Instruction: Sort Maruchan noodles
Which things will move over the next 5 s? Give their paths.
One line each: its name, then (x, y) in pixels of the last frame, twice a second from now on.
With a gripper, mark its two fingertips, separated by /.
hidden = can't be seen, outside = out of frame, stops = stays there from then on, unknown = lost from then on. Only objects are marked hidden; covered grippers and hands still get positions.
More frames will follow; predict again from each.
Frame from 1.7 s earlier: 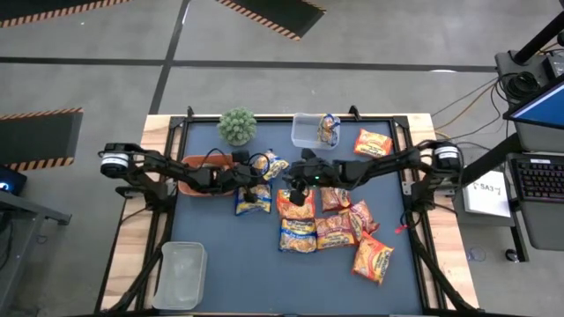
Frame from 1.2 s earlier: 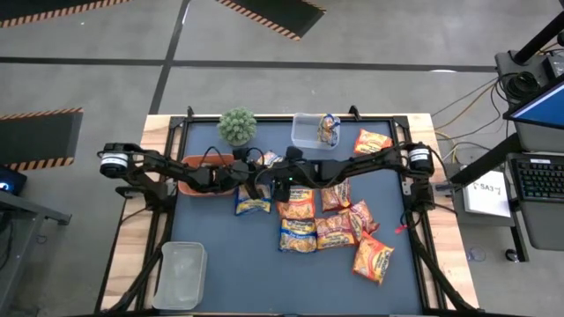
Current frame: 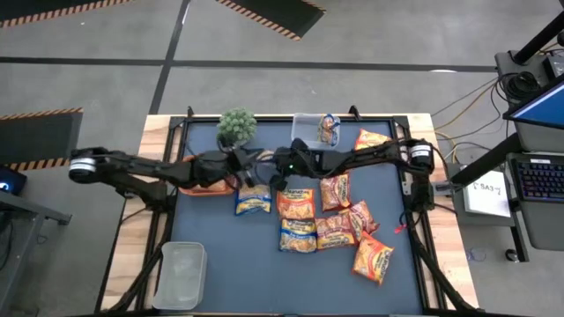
blue noodle packet: (270, 164) (287, 149) (305, 134) (317, 126) stops
robot's left gripper: (262, 149)/(262, 149) (241, 139)/(241, 139) (236, 139)/(236, 139) (236, 139)/(236, 139) (236, 139)/(236, 139) (236, 139)/(236, 139) (245, 154)/(245, 154) (251, 172)/(251, 172) (258, 193)/(258, 193) (260, 190)/(260, 190) (262, 185)/(262, 185)
robot's right gripper: (275, 160)/(275, 160) (284, 127)/(284, 127) (307, 119)/(308, 119) (319, 125)/(320, 126) (321, 129)/(324, 129) (316, 125)/(324, 126) (310, 163)/(316, 159) (311, 196)/(314, 189) (328, 206)/(331, 200) (347, 186)/(352, 181) (347, 179)/(355, 175)

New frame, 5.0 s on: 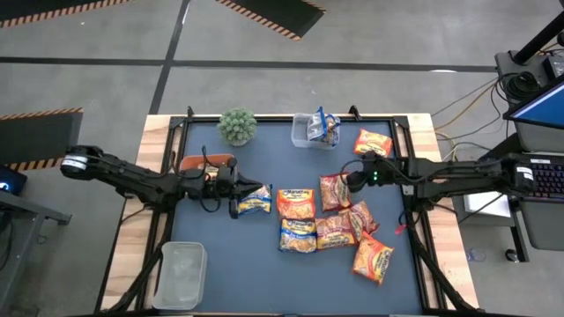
red noodle packet: (335, 192) (333, 193) (331, 193) (329, 193) (327, 192) (322, 190) (311, 189) (303, 192) (300, 198) stops
robot's left gripper: (262, 185)/(262, 185) (264, 184)/(264, 184) (271, 185)/(271, 185) (274, 185)/(274, 185) (274, 185)/(274, 185) (276, 184)/(276, 184) (276, 182)/(276, 184) (279, 178)/(282, 192) (298, 190)/(299, 205) (299, 193)/(300, 199) (300, 196)/(300, 196)
robot's right gripper: (347, 179)/(355, 175) (335, 184)/(346, 179) (325, 188)/(333, 183) (323, 185)/(328, 182) (324, 183)/(326, 181) (321, 177)/(322, 177) (312, 175)/(312, 175) (303, 189)/(303, 189) (301, 193)/(301, 193) stops

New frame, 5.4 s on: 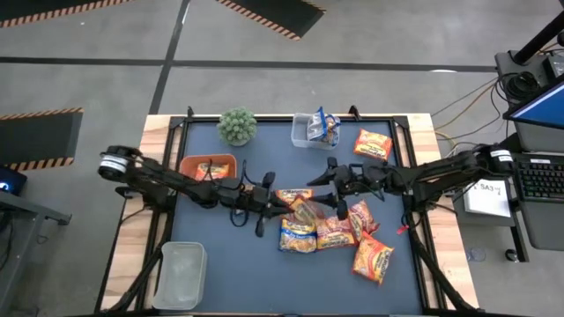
red noodle packet: (305, 211) (269, 235) (206, 246) (186, 247) (187, 250) (188, 252) (189, 251) (190, 250) hidden hidden hidden
robot's left gripper: (293, 211)/(293, 211) (261, 233)/(261, 233) (207, 242)/(207, 242) (189, 246)/(189, 246) (189, 254)/(189, 254) (192, 251)/(192, 252) (185, 246)/(185, 248) (183, 243)/(183, 245) (201, 235)/(201, 238) (225, 207)/(225, 210) (248, 206)/(248, 208)
robot's right gripper: (309, 196)/(307, 184) (314, 195)/(312, 182) (308, 199)/(306, 186) (308, 199)/(306, 186) (308, 199)/(306, 186) (307, 196)/(306, 183) (307, 196)/(306, 183) (307, 196)/(306, 183) (306, 194)/(306, 183) (307, 187)/(310, 179) (303, 184)/(307, 175)

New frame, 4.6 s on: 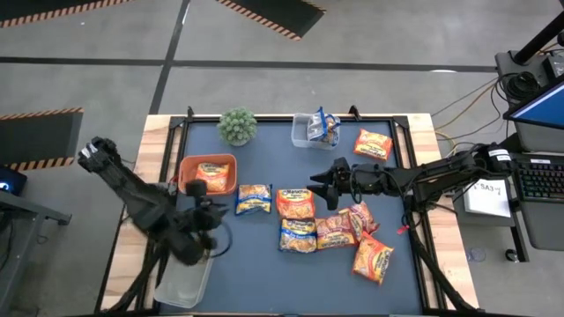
blue noodle packet: (254, 199) (254, 199) (254, 199) (254, 199) (253, 200) (251, 201) (251, 201) (252, 201) (254, 200) (261, 189) (279, 150)
robot's left gripper: (228, 205)/(228, 207) (248, 205)/(248, 208) (244, 207)/(244, 209) (242, 208)/(242, 210) (241, 209)/(241, 211) (241, 209)/(242, 212) (242, 209)/(242, 211) (242, 209)/(243, 212) (242, 210)/(242, 212) (241, 196)/(241, 198) (238, 175)/(239, 178)
robot's right gripper: (307, 187)/(310, 179) (301, 184)/(305, 176) (279, 192)/(284, 184) (271, 189)/(276, 181) (267, 189)/(273, 182) (261, 196)/(265, 190) (260, 199)/(263, 193) (254, 201)/(256, 196) (255, 201)/(256, 198) (262, 192)/(263, 189) (279, 145)/(281, 142)

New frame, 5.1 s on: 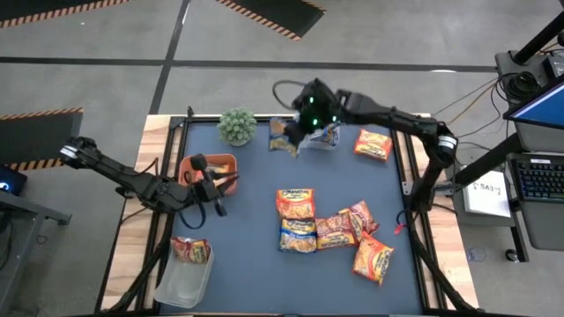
blue noodle packet: (284, 137) (304, 131) (315, 128) (313, 128) (307, 129) (305, 129) hidden hidden hidden (305, 129) (305, 129)
robot's left gripper: (237, 172)/(238, 174) (236, 171)/(237, 174) (236, 171)/(237, 174) (236, 171)/(237, 174) (236, 171)/(237, 174) (236, 171)/(237, 174) (236, 171)/(237, 174) (239, 177)/(240, 180) (248, 183)/(249, 186) (263, 195)/(263, 198) (283, 200)/(283, 202)
robot's right gripper: (285, 133)/(288, 131) (312, 116)/(316, 115) (312, 118)/(315, 118) (309, 119)/(314, 118) (308, 119)/(315, 117) (303, 112)/(308, 110) (290, 133)/(294, 128) (286, 190)/(289, 184) (306, 213)/(310, 209) (315, 204)/(319, 199) (320, 199)/(324, 195)

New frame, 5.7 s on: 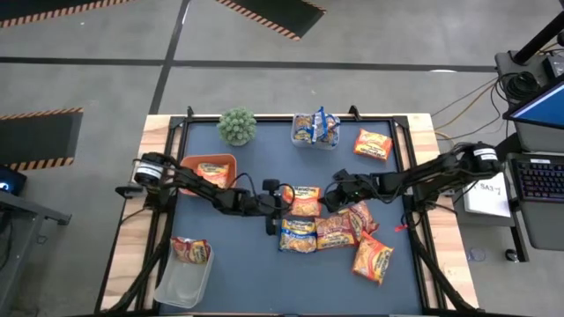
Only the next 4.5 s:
orange noodle packet: (301, 201) (300, 200) (299, 200) (299, 199) (293, 198) (290, 200) (290, 201) (290, 201) (288, 199) (285, 196)
robot's left gripper: (290, 205)/(290, 207) (284, 203)/(284, 205) (284, 203)/(285, 205) (282, 201)/(282, 203) (271, 187)/(272, 191) (273, 180)/(275, 196) (283, 187)/(286, 201) (284, 191)/(285, 197) (284, 190)/(285, 197) (274, 183)/(275, 189)
robot's right gripper: (318, 200)/(325, 195) (305, 201)/(313, 195) (299, 200)/(304, 195) (300, 198)/(302, 196) (294, 199)/(295, 194) (293, 202)/(293, 196) (293, 202)/(293, 196) (293, 203)/(293, 196) (293, 204)/(293, 193) (300, 191)/(302, 176)

